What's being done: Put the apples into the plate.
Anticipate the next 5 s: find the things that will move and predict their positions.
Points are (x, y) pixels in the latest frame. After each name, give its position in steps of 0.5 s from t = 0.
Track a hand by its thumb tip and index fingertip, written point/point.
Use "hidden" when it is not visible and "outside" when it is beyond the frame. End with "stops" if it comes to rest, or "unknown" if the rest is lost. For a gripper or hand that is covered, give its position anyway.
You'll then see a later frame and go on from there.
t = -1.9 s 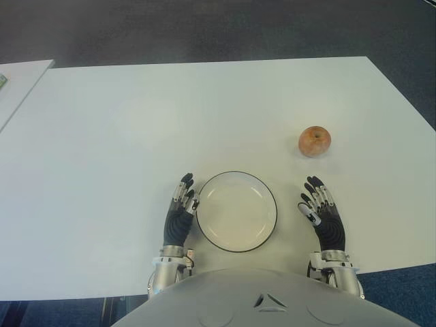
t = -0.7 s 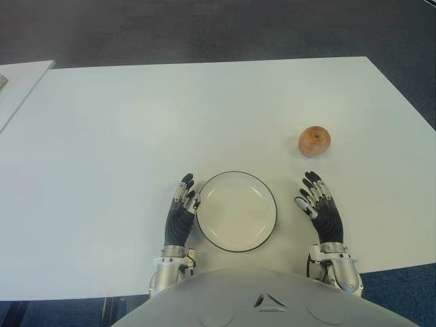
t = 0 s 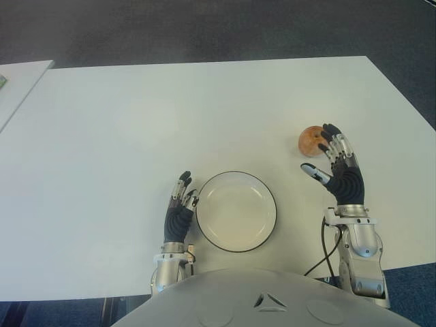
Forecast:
red apple: (315, 142) (315, 142) (315, 142) (315, 142) (314, 141) (314, 139) (314, 138) (316, 137) (318, 137) (322, 136) (322, 136)
right robot hand: (301, 166)/(328, 124) (292, 158)/(322, 106) (291, 152)/(302, 110) (293, 149)/(302, 114) (293, 149)/(302, 119) (291, 147)/(302, 118) (290, 144)/(305, 115) (291, 143)/(309, 118) (294, 144)/(314, 122) (296, 143)/(318, 122) (297, 143)/(318, 122)

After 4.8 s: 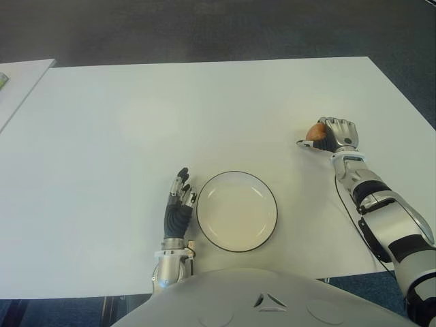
red apple: (322, 136) (322, 136) (332, 128) (322, 116) (291, 134) (255, 172) (244, 193) (240, 210) (237, 223) (238, 221) (239, 218)
left robot hand: (194, 195)/(186, 168) (197, 193)/(189, 167) (202, 189)/(193, 164) (202, 187)/(193, 163) (201, 188)/(191, 165) (200, 191)/(190, 168) (198, 192)/(188, 168) (196, 192)/(186, 167) stops
right robot hand: (296, 143)/(318, 122) (297, 143)/(319, 122) (306, 133)/(330, 113) (296, 124)/(319, 100) (270, 150)/(282, 117) (240, 200)/(237, 154) (236, 226)/(223, 177) (238, 246)/(217, 196) (240, 261)/(213, 211) (240, 259)/(214, 208) (239, 256)/(215, 205)

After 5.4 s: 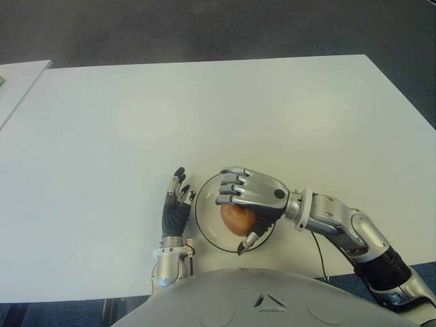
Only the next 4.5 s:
red apple: (240, 217) (231, 219) (223, 222) stops
right robot hand: (239, 254)/(216, 203) (237, 251)/(211, 199) (235, 248)/(207, 196) (234, 242)/(207, 189) (237, 212)/(222, 167) (261, 166)/(256, 137) (298, 153)/(287, 134) (321, 155)/(303, 141) (329, 161)/(311, 147) (327, 170)/(314, 153)

